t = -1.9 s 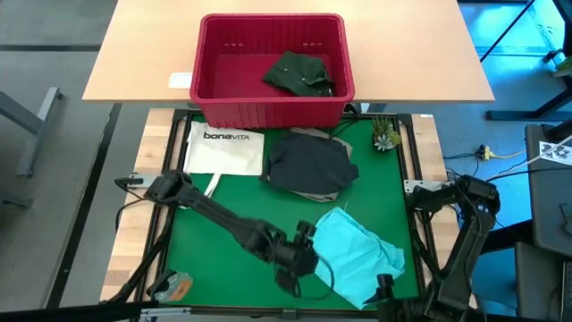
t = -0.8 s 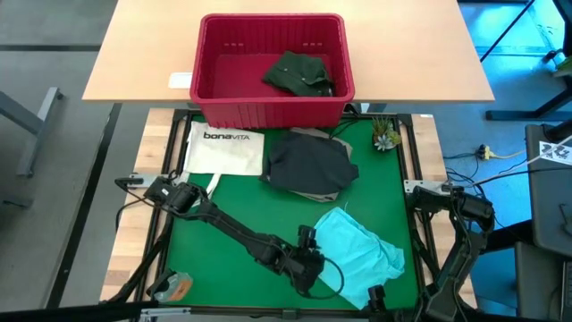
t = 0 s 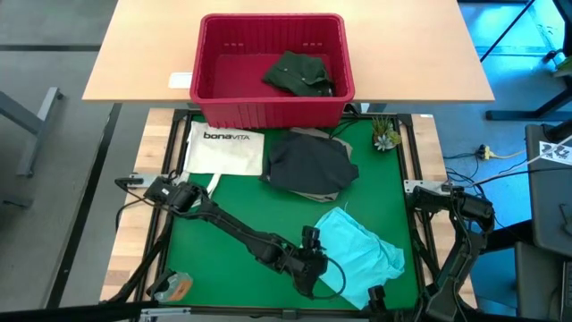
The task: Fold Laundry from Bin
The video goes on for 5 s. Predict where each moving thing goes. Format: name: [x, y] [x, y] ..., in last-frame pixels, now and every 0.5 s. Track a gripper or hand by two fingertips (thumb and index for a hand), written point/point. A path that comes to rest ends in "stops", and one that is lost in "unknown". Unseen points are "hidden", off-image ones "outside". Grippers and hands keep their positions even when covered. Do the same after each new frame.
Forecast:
turquoise shorts: [355, 257] [355, 257] [355, 256] [354, 254] [354, 252] [355, 249] [355, 248] [355, 248] [348, 248] [331, 248] [322, 238]
left gripper: [319, 258]/[313, 276] [317, 259]/[307, 276] [316, 260]/[307, 276] [316, 256]/[308, 271] [317, 253]/[310, 268] [317, 253]/[310, 268] [317, 255]/[311, 266] [316, 256]/[312, 263] [310, 252]/[308, 255] [298, 239]/[297, 242] [289, 223]/[288, 227]
right gripper: [359, 309]/[364, 320] [358, 309]/[363, 320] [353, 304]/[357, 318] [352, 295]/[352, 315] [353, 292]/[353, 312] [356, 282]/[357, 302] [358, 286]/[358, 297] [359, 289]/[359, 294] [356, 284]/[356, 287] [349, 269]/[348, 272] [345, 244]/[344, 247]

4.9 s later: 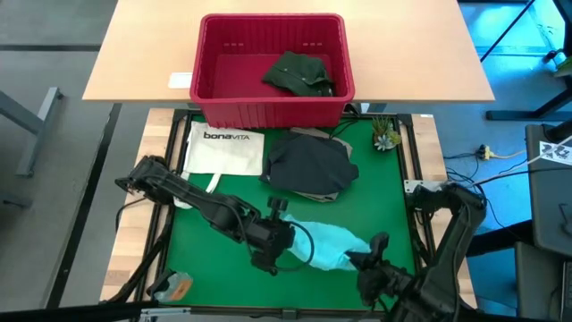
turquoise shorts: [323, 244] [321, 213] [315, 191] [310, 179] [309, 169] [307, 165] stops
left gripper: [289, 229]/[288, 233] [289, 199]/[288, 203] [287, 176]/[287, 179] [285, 158]/[285, 161] [283, 142]/[284, 146] [284, 135]/[285, 139] [283, 132]/[284, 137] [282, 130]/[283, 138] [284, 130]/[286, 141] [291, 137]/[293, 147] [287, 147]/[290, 157]
right gripper: [345, 252]/[344, 255] [344, 211]/[343, 214] [340, 181]/[339, 185] [333, 165]/[332, 169] [328, 148]/[327, 152] [325, 138]/[324, 141] [325, 133]/[324, 138] [327, 132]/[325, 139] [327, 133]/[325, 142] [322, 140]/[319, 149] [327, 152]/[325, 160]

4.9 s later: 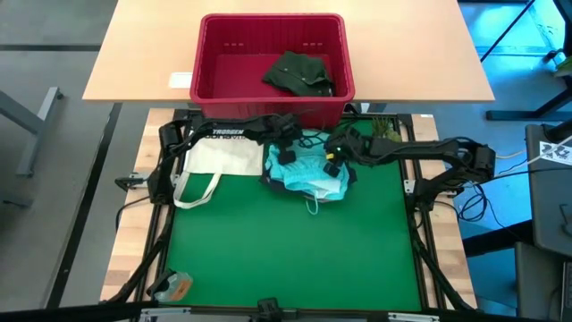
left gripper: [287, 146]/[290, 156] [289, 154]/[290, 163] [290, 162]/[291, 171] [291, 169]/[291, 178] [289, 173]/[289, 182] [287, 162]/[289, 171] [285, 141]/[289, 150] [277, 146]/[281, 154] [275, 148]/[280, 156] [276, 143]/[279, 152] [276, 138]/[278, 148]
right gripper: [327, 150]/[324, 158] [328, 158]/[326, 166] [329, 165]/[328, 173] [330, 172]/[330, 180] [332, 176]/[333, 184] [335, 167]/[334, 175] [337, 150]/[334, 158] [336, 151]/[333, 159] [335, 151]/[333, 159] [333, 157]/[332, 166] [331, 164]/[331, 174]

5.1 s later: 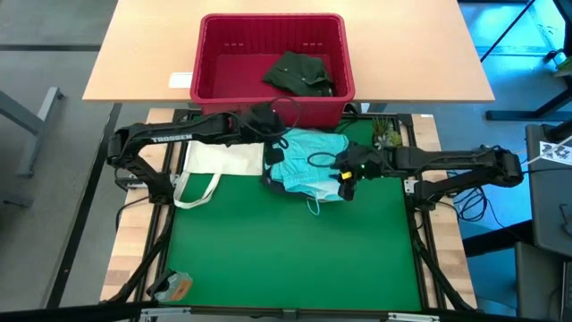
left gripper: [276, 137]/[278, 147] [270, 95]/[274, 106] [262, 74]/[268, 86] [252, 68]/[261, 81] [257, 68]/[265, 81] [262, 69]/[270, 83] [271, 73]/[277, 88] [275, 76]/[280, 92] stops
right gripper: [331, 165]/[331, 176] [323, 159]/[324, 168] [321, 141]/[323, 149] [323, 115]/[324, 123] [314, 79]/[314, 90] [308, 51]/[306, 66] [311, 61]/[311, 79] [304, 67]/[307, 84] [301, 69]/[305, 86] stops
hand on the left: outside [214, 305]/[200, 292] [211, 298]/[198, 285] [206, 287]/[194, 273] [212, 291]/[201, 277] [220, 296]/[209, 283] [230, 303]/[220, 293] [233, 309]/[224, 299] stops
hand on the right: outside outside outside outside outside [341, 271]/[384, 246] [342, 250]/[378, 228] [339, 244]/[372, 220] [340, 240]/[369, 215] [343, 237]/[370, 212] [347, 233]/[370, 208]

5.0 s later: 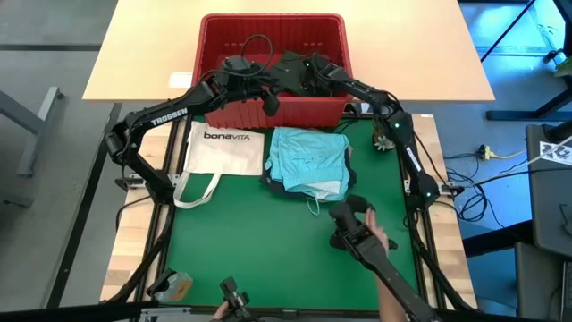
dark green buttoned garment: [299, 75] [298, 75] [297, 74] [297, 73] [298, 70] [299, 65] [298, 63] [306, 83] [302, 130] [330, 231] [319, 271]
left gripper: [277, 77]/[282, 93] [277, 77]/[282, 93] [273, 75]/[278, 90] [257, 66]/[265, 79] [250, 65]/[258, 76] [251, 66]/[259, 77] [255, 65]/[260, 77] [261, 79]/[265, 91] [263, 126]/[263, 143] [263, 178]/[261, 194] [272, 222]/[268, 237]
right gripper: [299, 71]/[305, 88] [300, 74]/[304, 85] [301, 77]/[303, 82] [299, 73]/[301, 78] [297, 63]/[299, 68] [299, 54]/[300, 58] [307, 51]/[307, 55] [324, 69]/[324, 74] [334, 145]/[334, 150] [341, 223]/[343, 227] [334, 267]/[336, 271]
hand on the left: [235, 312]/[226, 302] [235, 312]/[226, 302] [229, 314]/[220, 304] [207, 319]/[197, 312] outside outside outside outside outside outside outside
hand on the right: [347, 233]/[370, 208] [350, 230]/[368, 211] [351, 226]/[364, 213] [346, 224]/[359, 212] [343, 232]/[357, 221] [351, 267]/[366, 258] outside outside outside outside outside

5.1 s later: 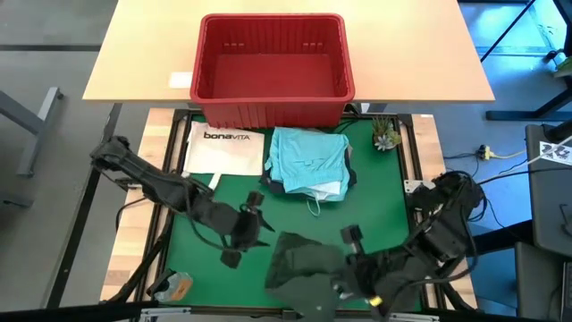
dark green buttoned garment: [315, 276] [317, 270] [319, 265] [320, 263] [317, 252] [311, 238] [304, 230] [302, 222] [307, 208] [308, 197] [306, 206]
left gripper: [274, 231]/[270, 245] [287, 235]/[280, 251] [300, 240]/[289, 258] [300, 246]/[294, 255] [285, 245]/[282, 249] [261, 240]/[259, 243] [234, 228]/[232, 232] [232, 211]/[230, 215] [235, 191]/[233, 195] [226, 177]/[225, 181] [224, 197]/[223, 200]
right gripper: [332, 274]/[333, 278] [339, 255]/[341, 259] [347, 236]/[349, 240] [350, 228]/[352, 233] [354, 222]/[356, 226] [351, 209]/[352, 213] [347, 200]/[348, 204] [345, 197]/[347, 202] [351, 185]/[353, 189] [364, 179]/[366, 183] [366, 195]/[367, 199]

